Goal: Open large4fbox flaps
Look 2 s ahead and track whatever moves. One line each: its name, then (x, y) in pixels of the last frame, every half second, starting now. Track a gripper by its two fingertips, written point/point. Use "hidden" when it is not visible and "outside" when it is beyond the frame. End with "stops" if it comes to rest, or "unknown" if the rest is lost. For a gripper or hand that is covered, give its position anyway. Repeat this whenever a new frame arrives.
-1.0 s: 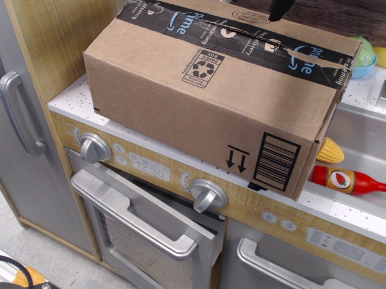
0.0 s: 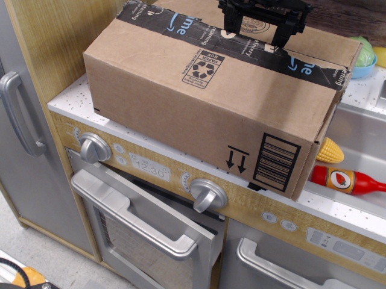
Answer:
black robot gripper: (230, 34)/(277, 48) (230, 33)/(279, 46) (229, 27)/(281, 40) (214, 37)/(269, 52) (184, 72)/(243, 90)

